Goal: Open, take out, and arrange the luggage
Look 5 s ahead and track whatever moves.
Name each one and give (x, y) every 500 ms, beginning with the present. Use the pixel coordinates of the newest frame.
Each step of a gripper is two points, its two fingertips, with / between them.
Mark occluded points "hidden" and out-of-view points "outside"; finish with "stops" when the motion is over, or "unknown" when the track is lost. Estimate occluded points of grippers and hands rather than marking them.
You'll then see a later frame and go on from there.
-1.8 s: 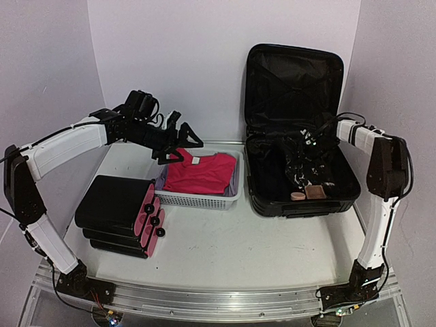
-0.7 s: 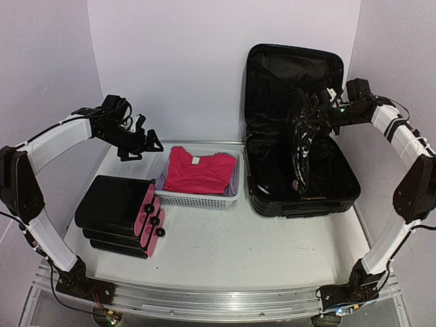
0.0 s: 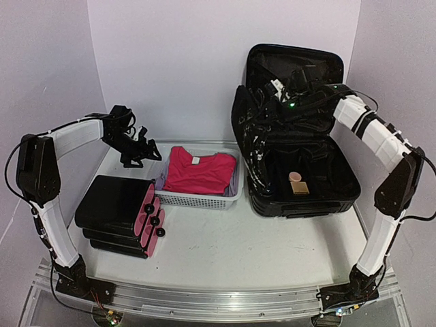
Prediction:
black and white patterned garment: (251, 136) (239, 154) (230, 161) (217, 165) (205, 169) (200, 170) (195, 170) stops
robot's left gripper: (143, 166)/(161, 159) (145, 171)/(161, 164) (139, 170)/(149, 164) (145, 179)/(151, 176) (147, 179)/(151, 176) (148, 180)/(153, 177) (148, 180)/(153, 177) (141, 169)/(150, 164) (172, 150)/(178, 147) (167, 177)/(175, 175) (151, 152)/(165, 150)
robot's right gripper: (253, 122)/(255, 123) (225, 143)/(229, 143) (205, 156)/(208, 156) (188, 159)/(191, 160) (178, 161)/(182, 162) (173, 165)/(176, 168) (166, 164)/(174, 171) (166, 145)/(187, 153) (203, 148)/(213, 153) (207, 186)/(220, 187) (227, 175)/(249, 172)

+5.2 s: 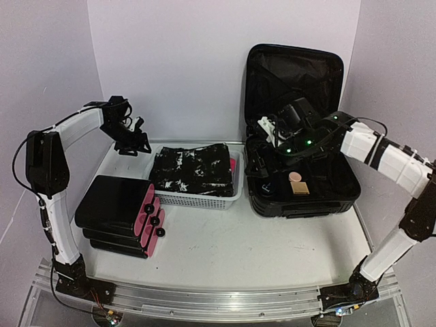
black and white patterned garment: (192, 170) (192, 170) (166, 161) (141, 149) stops
white plastic basket: (195, 178) (195, 178) (167, 169) (142, 156) stops
folded red shirt: (198, 172) (198, 172) (171, 162) (145, 150) stops
black and pink drawer organizer: (119, 216) (119, 216) (119, 216) (119, 216) (119, 216) (119, 216) (123, 215) (147, 212) (149, 210) (152, 204) (153, 203)
robot's left gripper: (139, 155)/(151, 153) (149, 171)/(154, 171) (130, 162)/(133, 162) (105, 153)/(109, 153) (98, 132)/(114, 128) (99, 160)/(118, 154) (92, 193)/(110, 184) (128, 183)/(138, 175) (129, 182)/(141, 174) (126, 180)/(139, 173) (120, 179)/(134, 173)
robot's right gripper: (246, 173)/(268, 168) (271, 176)/(294, 168) (278, 177)/(302, 168) (278, 181)/(302, 171) (273, 184)/(298, 174) (257, 195)/(280, 187) (221, 213)/(242, 207) (189, 219)/(210, 214) (173, 213)/(185, 211) (182, 198)/(186, 198) (205, 205)/(217, 203)

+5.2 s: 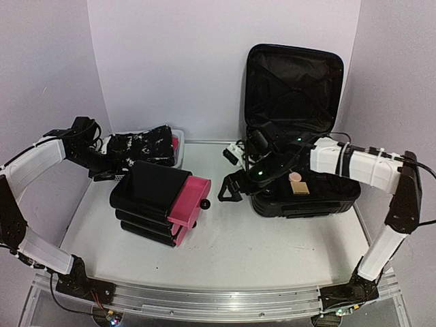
round pink compact: (295, 177) (295, 177) (295, 177) (296, 177) (296, 168) (275, 161) (214, 169) (192, 184) (190, 198) (190, 202) (187, 201)
robot's left gripper: (115, 177)/(131, 172) (106, 152)/(123, 149) (107, 134)/(123, 131) (106, 142)/(123, 141) (106, 141)/(123, 141) (108, 142)/(124, 141) (110, 143)/(126, 143) stops
robot's right gripper: (219, 198)/(240, 191) (283, 169)/(306, 174) (283, 172)/(304, 177) (289, 175)/(306, 179) (290, 177)/(302, 180) (274, 159)/(284, 164) (204, 172)/(213, 166) (187, 199)/(196, 189) (187, 203)/(196, 192) (191, 201)/(207, 183) (212, 210)/(233, 193)

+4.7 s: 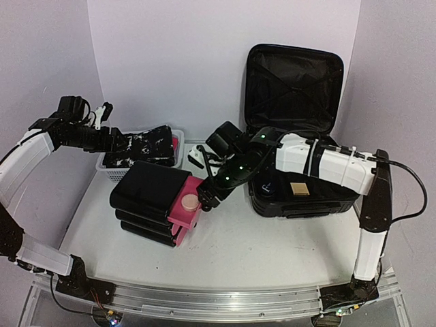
robot's left gripper: (112, 144)/(128, 143) (112, 144)/(129, 143) (112, 144)/(129, 143) (112, 144)/(129, 143) (112, 144)/(129, 143) (112, 144)/(129, 143) (113, 145)/(129, 143) (113, 146)/(130, 145) (110, 148)/(128, 148) (109, 147)/(128, 146) (100, 172)/(123, 166)
robot's right gripper: (200, 201)/(218, 183) (207, 208)/(229, 192) (183, 202)/(205, 190) (193, 216)/(212, 203) (185, 213)/(196, 203) (183, 212)/(188, 207) (194, 216)/(198, 212) (202, 222)/(208, 216) (226, 207)/(243, 193) (284, 182)/(308, 179) (268, 188)/(290, 192)

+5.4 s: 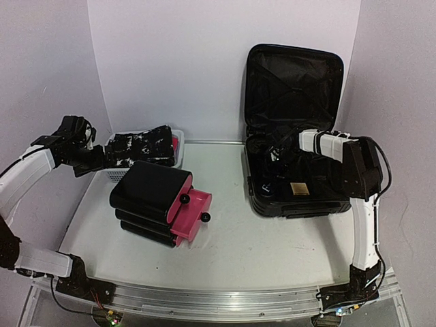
round dark blue jar: (266, 188) (267, 188) (268, 189) (266, 189) (266, 189) (267, 185) (266, 174) (218, 191) (209, 191) (202, 193) (201, 198)
robot's left gripper: (91, 168)/(115, 161) (93, 172)/(117, 165) (95, 169)/(119, 162) (95, 169)/(119, 163) (93, 169)/(118, 162) (92, 167)/(116, 159) (96, 164)/(120, 157) (113, 163)/(133, 157) (116, 148)/(134, 143) (110, 145)/(130, 143) (106, 145)/(127, 145)
robot's right gripper: (260, 182)/(273, 186) (265, 187)/(279, 189) (265, 187)/(278, 189) (259, 189)/(276, 190) (256, 190)/(274, 191) (259, 185)/(274, 186) (267, 170)/(282, 169) (202, 197)/(213, 189) (195, 188)/(208, 183) (195, 193)/(209, 187) (193, 202)/(205, 194)

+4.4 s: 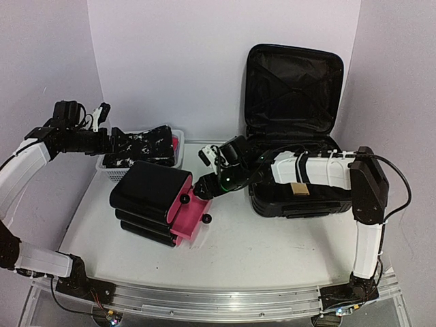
round dark blue jar: (202, 191) (201, 197) (200, 203) (197, 203) (194, 204) (192, 204) hidden hidden hidden hidden hidden
robot's right gripper: (195, 193)/(208, 188) (193, 201)/(206, 193) (193, 206)/(206, 197) (204, 196)/(220, 186) (218, 208)/(237, 198) (204, 211)/(224, 203) (187, 209)/(210, 202) (194, 227)/(215, 217) (184, 229)/(196, 222) (184, 226)/(189, 224) (196, 232)/(201, 229)

